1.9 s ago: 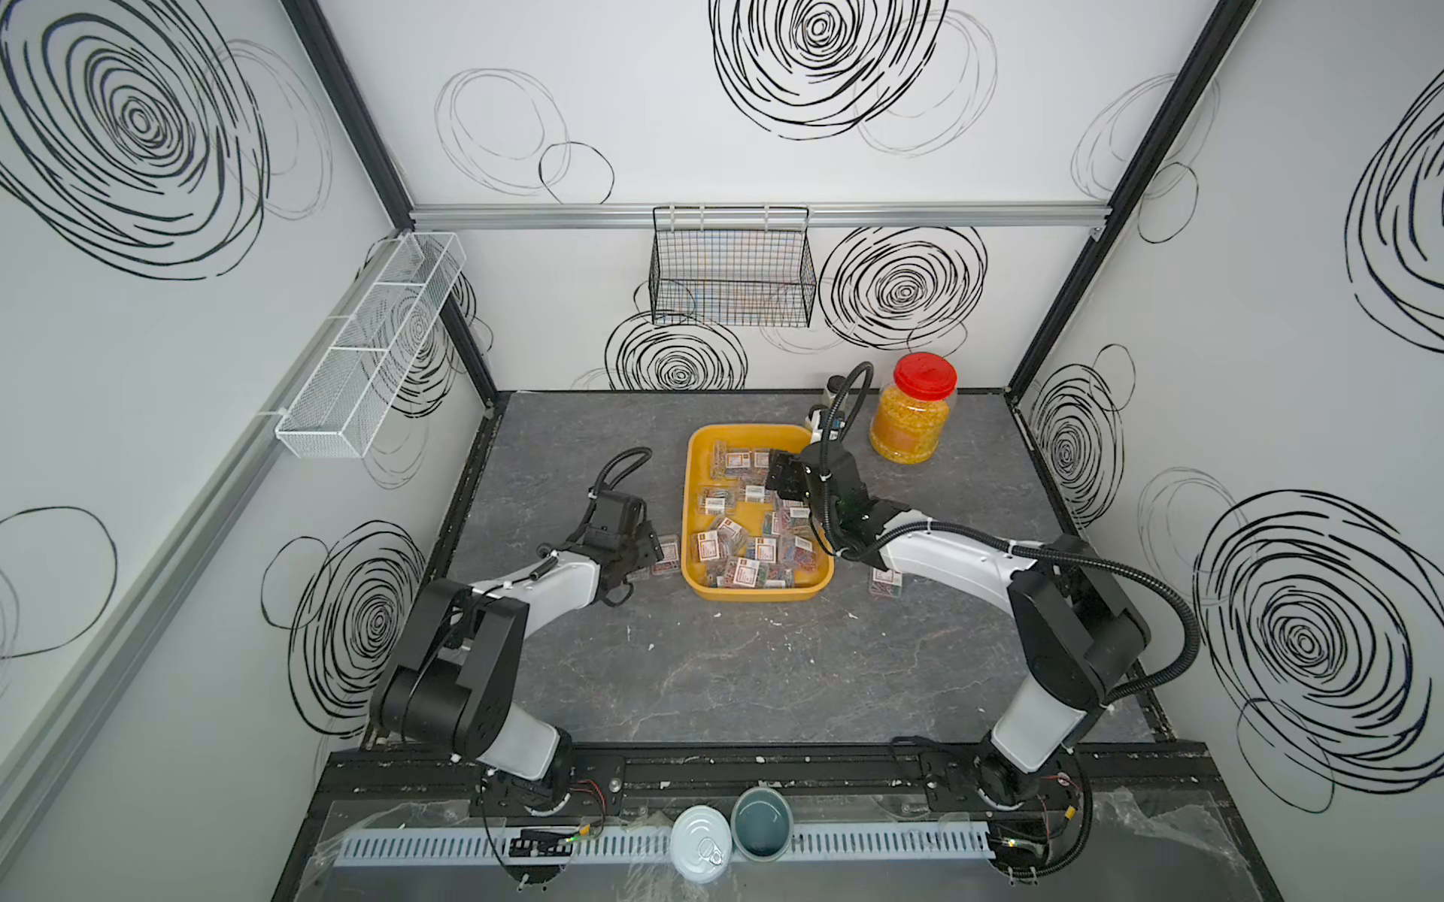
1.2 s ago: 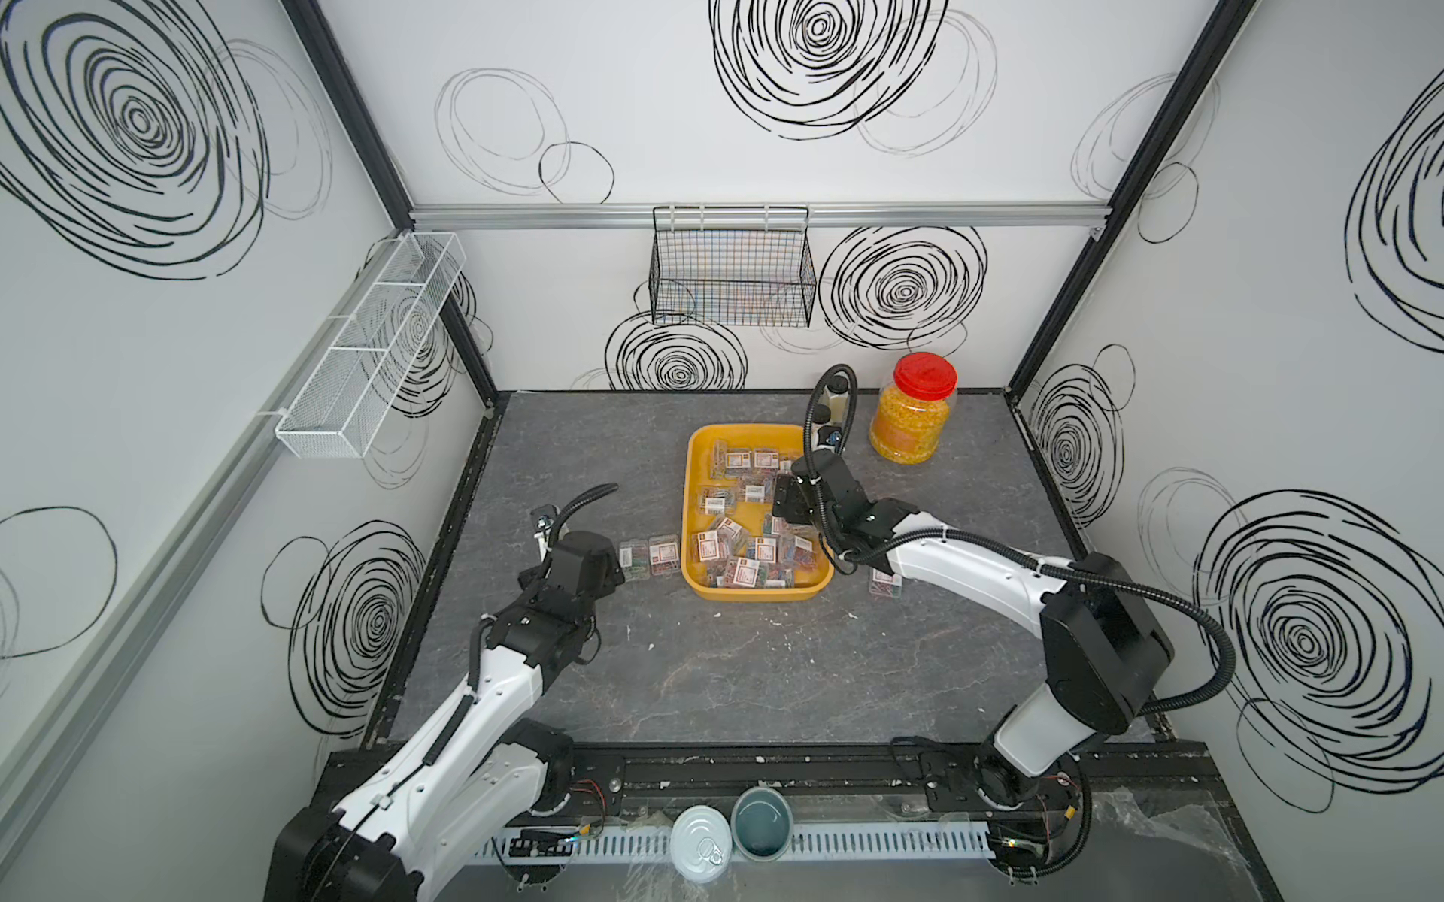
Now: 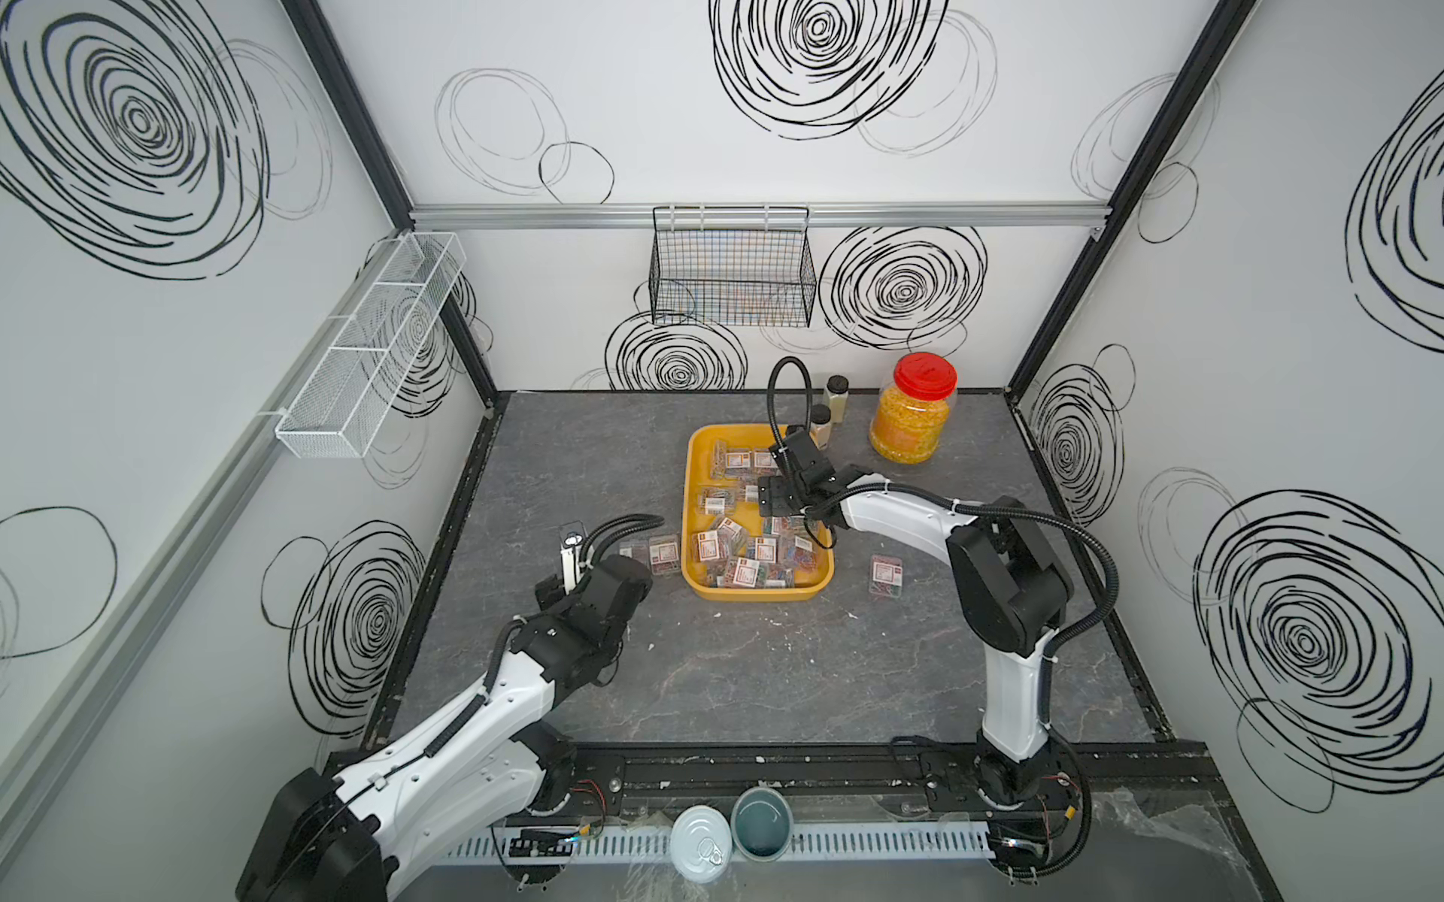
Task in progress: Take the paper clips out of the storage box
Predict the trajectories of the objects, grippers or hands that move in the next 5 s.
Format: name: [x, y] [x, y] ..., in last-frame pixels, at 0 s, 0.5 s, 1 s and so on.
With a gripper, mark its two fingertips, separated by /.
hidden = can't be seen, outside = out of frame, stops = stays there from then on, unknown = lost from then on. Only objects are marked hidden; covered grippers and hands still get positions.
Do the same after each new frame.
clear paper clip box: hidden hidden [776, 496] [776, 496] hidden hidden hidden hidden hidden [792, 480] [839, 507]
right gripper: [760, 510]/[765, 485] [747, 516]/[747, 489] [774, 503]/[772, 478] [780, 515]/[771, 490] [778, 509]/[767, 485] [776, 508]/[764, 484] [775, 506]/[761, 483] [772, 509]/[759, 486] [777, 508]/[765, 485] [786, 493]/[778, 469] [848, 527]/[846, 502]

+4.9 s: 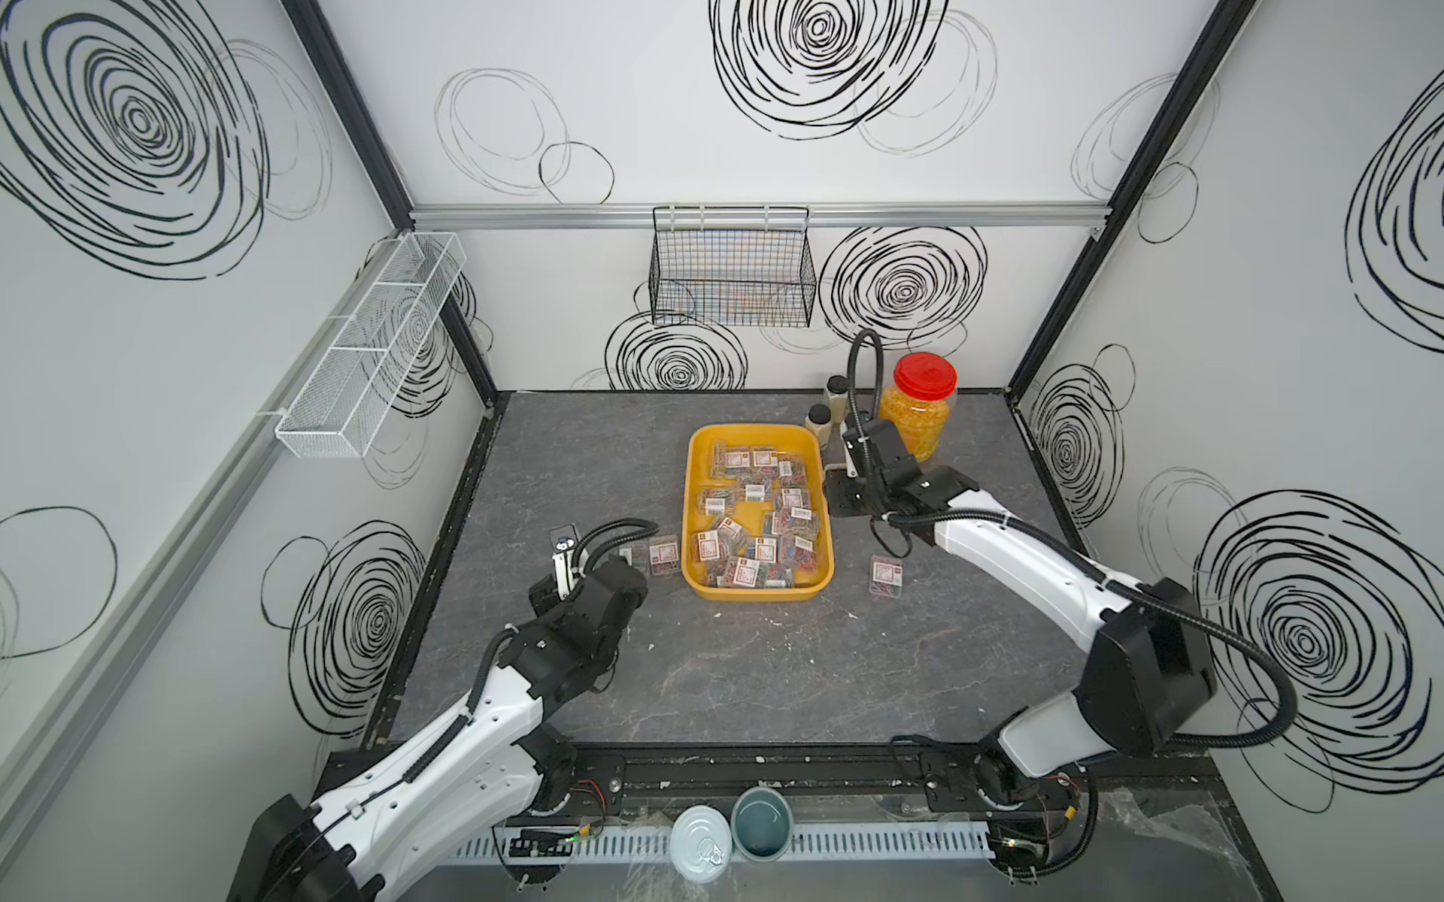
clear paper clip box: [887, 575] [887, 575] [887, 575] [887, 575] [887, 575] [887, 575] [879, 573] [860, 564] stops
clear paper clip box: [839, 507] hidden hidden hidden hidden hidden [909, 586] [891, 577] stops
left gripper: [623, 571]/[641, 589] [609, 580]/[629, 595] [598, 586]/[620, 600] stops
right gripper: [833, 514]/[828, 489] [909, 580]/[916, 555] [918, 600]/[927, 575] [910, 597]/[919, 572] [907, 595]/[916, 571] [909, 593]/[921, 568] [898, 593]/[907, 568] [874, 582]/[883, 556] [852, 563]/[854, 533] [805, 552]/[798, 522] [796, 552]/[787, 523]

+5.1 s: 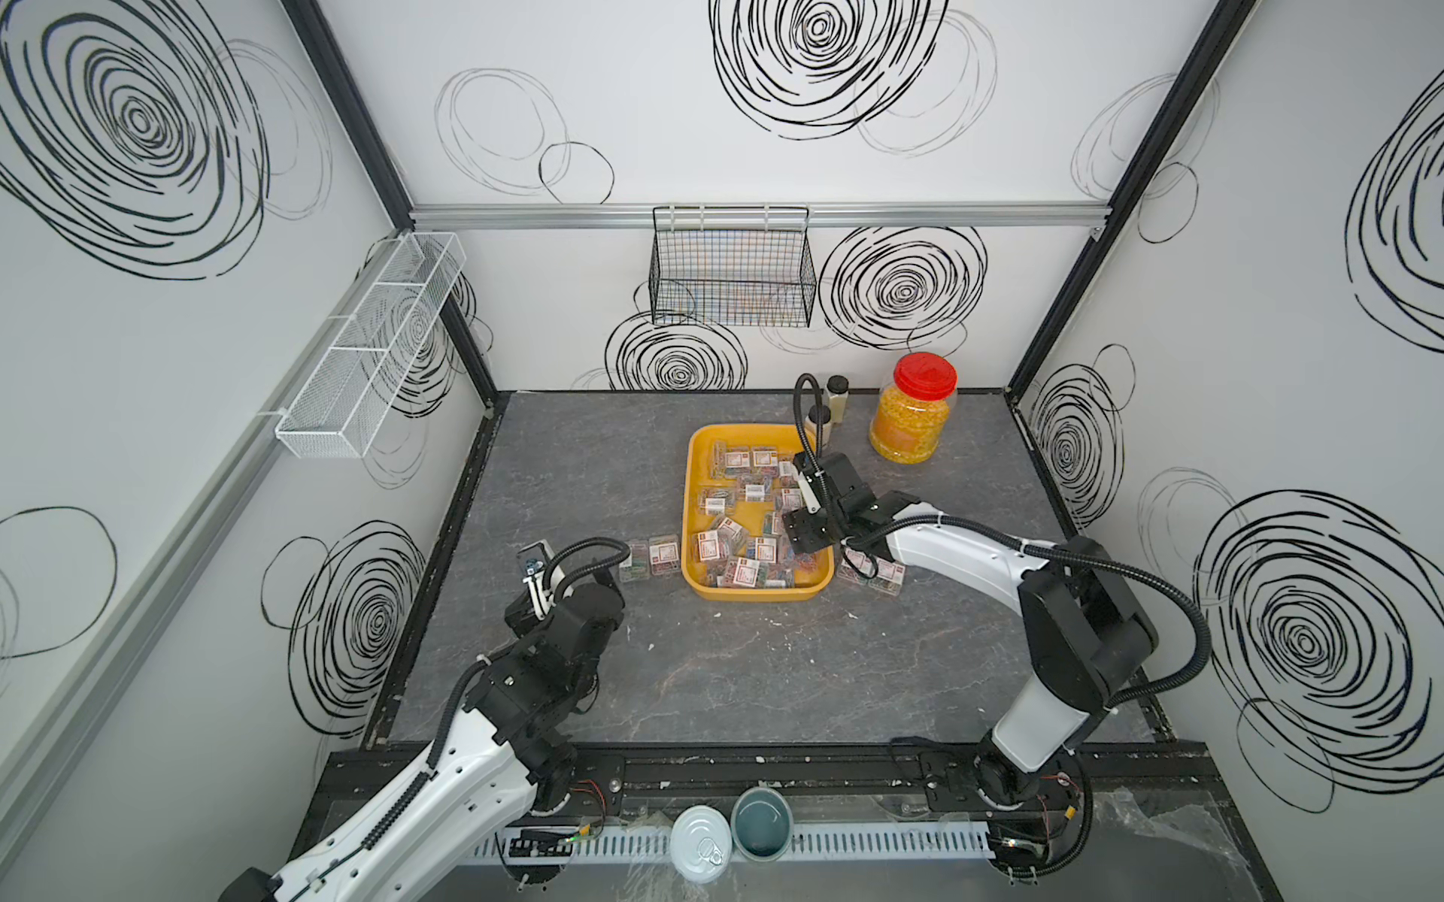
right gripper: [797, 552]/[787, 523] [794, 543]/[781, 516] [783, 559]/[769, 532] [784, 551]/[771, 525] [784, 542]/[772, 517] [782, 533]/[770, 508] [778, 531]/[766, 505] [776, 537]/[765, 510] [778, 539]/[767, 512] [787, 521]/[781, 494] [783, 539]/[772, 512]

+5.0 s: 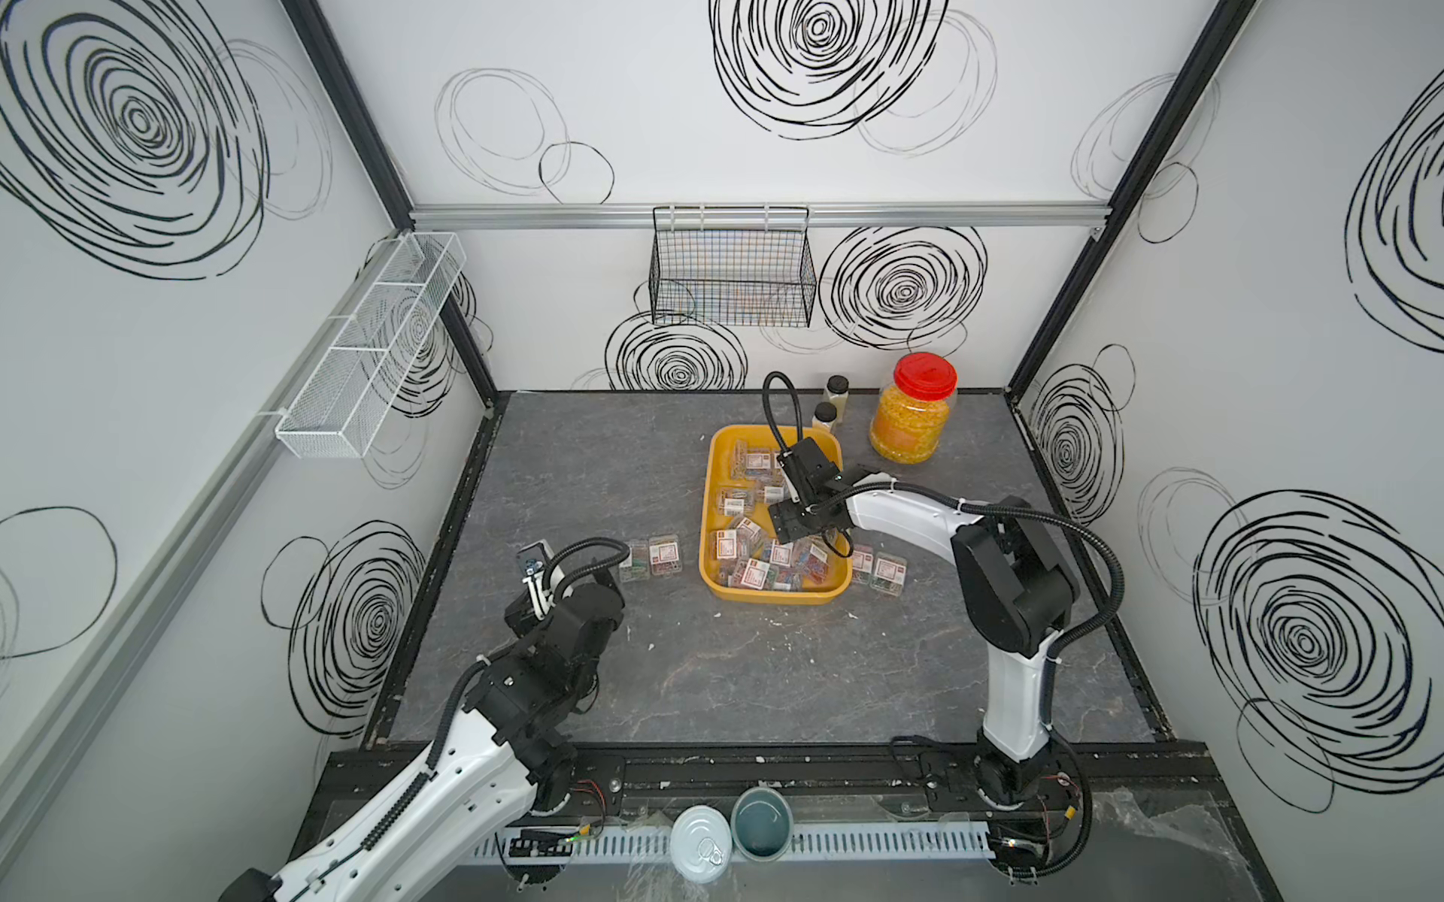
clear paper clip box: [797, 528] hidden hidden hidden [805, 530] [815, 531] [824, 532] [870, 544] [934, 575] [935, 592] [925, 585]
right gripper: [783, 539]/[772, 512] [791, 547]/[780, 520] [794, 546]/[783, 519] [794, 540]/[783, 513] [798, 537]/[787, 510] [806, 534]/[798, 507] [814, 530]/[808, 503] [859, 539]/[859, 512] [923, 568]/[931, 542] [925, 580]/[936, 555] [914, 572]/[925, 547]

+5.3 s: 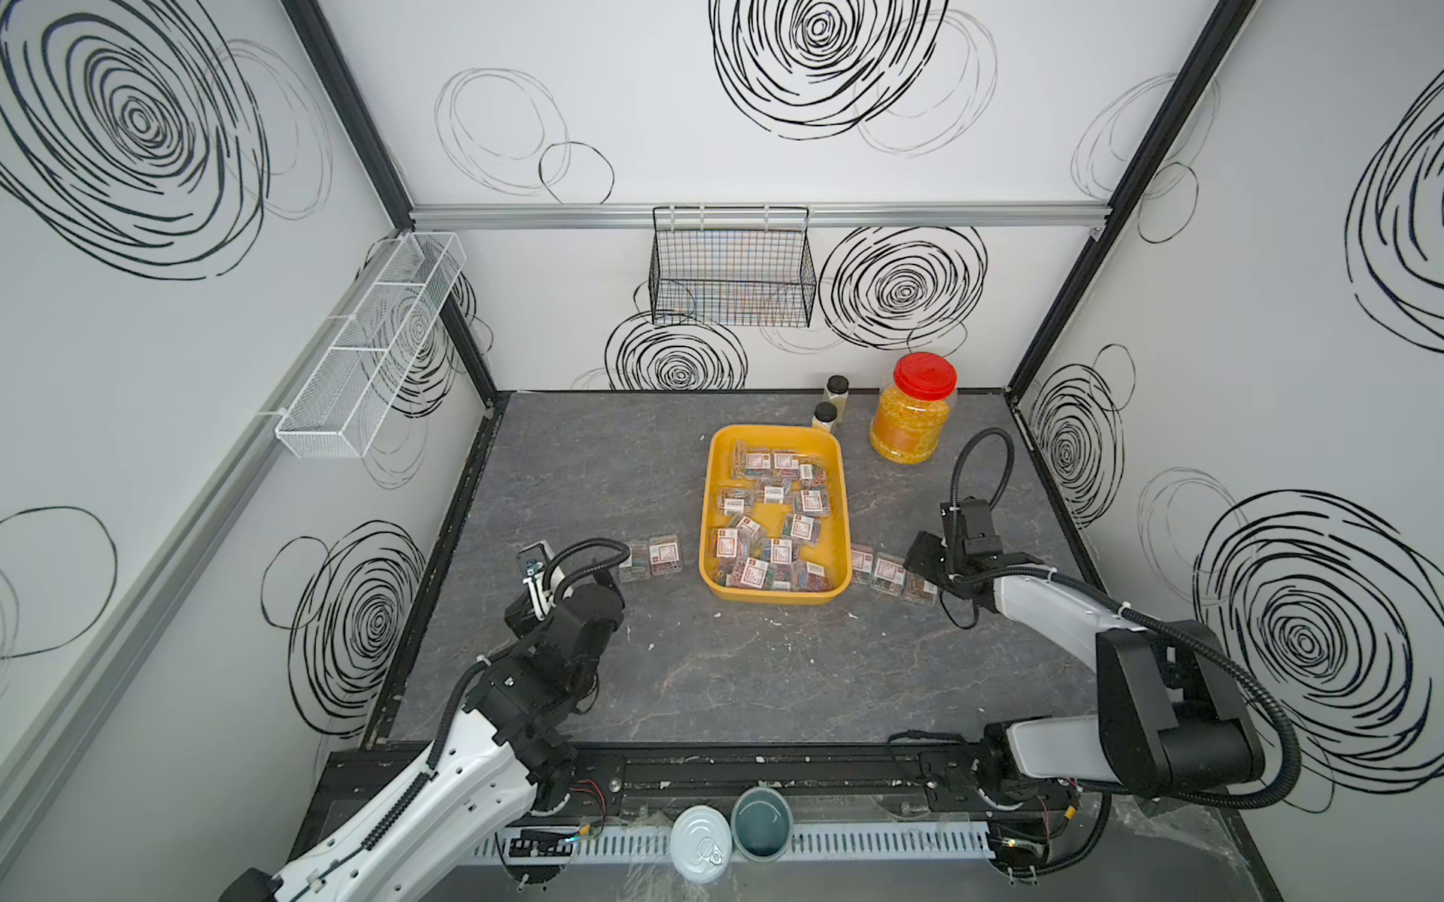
left gripper: [596, 589]/[618, 602] [596, 589]/[618, 602] [609, 583]/[630, 598] [637, 569]/[657, 588] [742, 504]/[758, 524] [779, 456]/[796, 471] [770, 445]/[788, 457] [759, 445]/[778, 455] [738, 449]/[759, 458] [732, 446]/[751, 457] [711, 457]/[729, 473]
right gripper: [907, 571]/[918, 546] [907, 573]/[918, 548] [923, 564]/[935, 538] [936, 558]/[949, 531] [930, 561]/[943, 534] [920, 561]/[934, 534] [915, 562]/[929, 535] stops

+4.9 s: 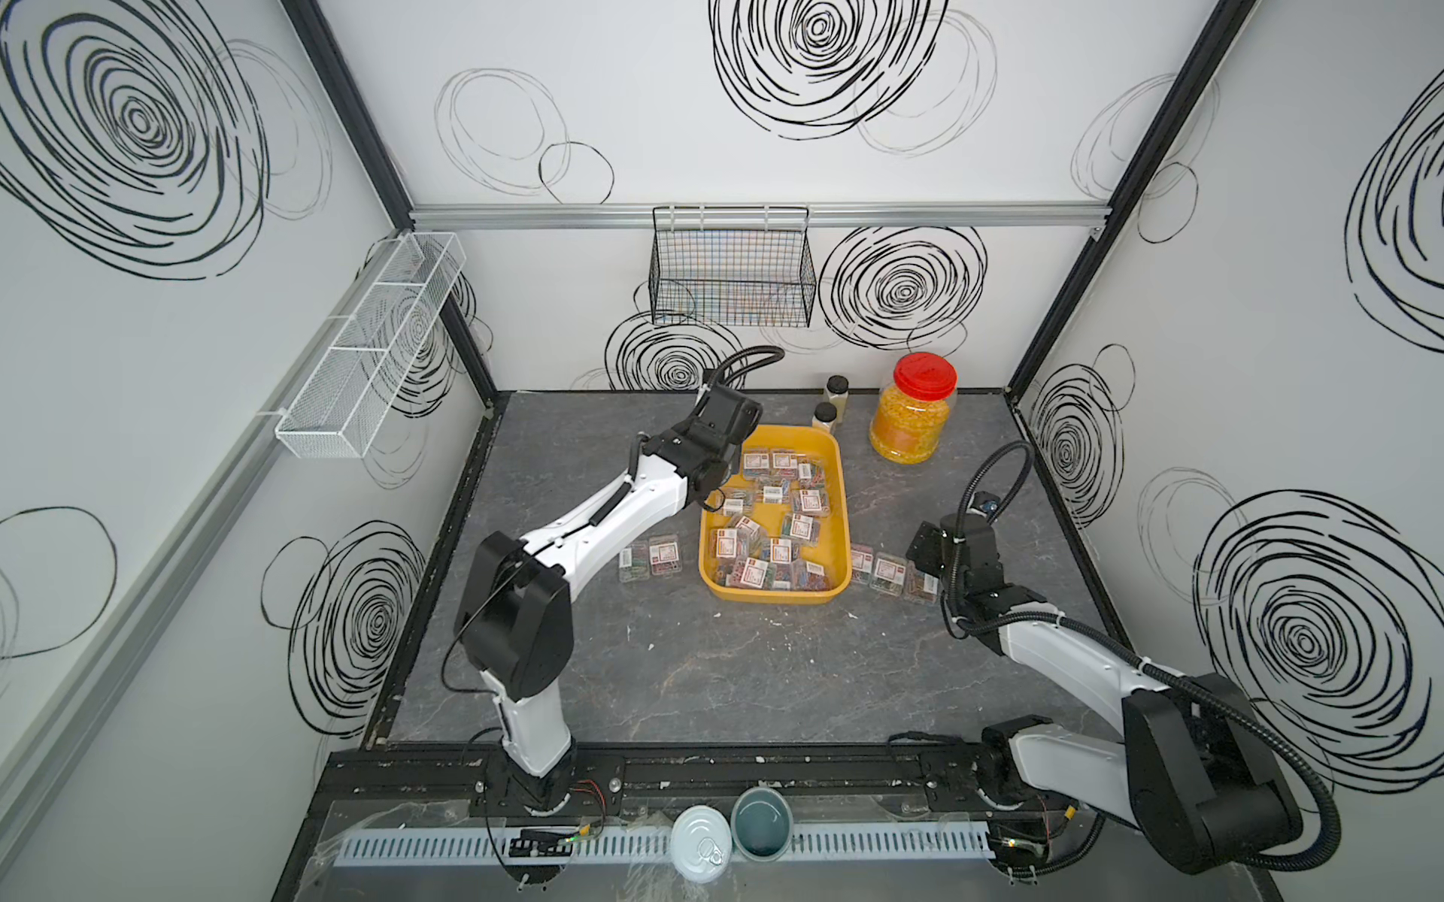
left gripper: [724, 440]/[742, 456] [657, 525]/[675, 541] [643, 546]/[661, 561] [645, 538]/[661, 558] [649, 529]/[663, 553] [644, 527]/[657, 552] [636, 526]/[648, 552] [636, 522]/[649, 549] [648, 513]/[665, 541] [652, 503]/[673, 533] [647, 492]/[670, 525]
right gripper: [909, 557]/[923, 530] [907, 557]/[921, 530] [905, 557]/[918, 530] [905, 557]/[918, 530] [905, 557]/[918, 530] [904, 556]/[918, 529] [903, 555]/[917, 528] [889, 550]/[902, 521] [857, 537]/[866, 506] [816, 533]/[820, 499] [763, 539]/[760, 507]

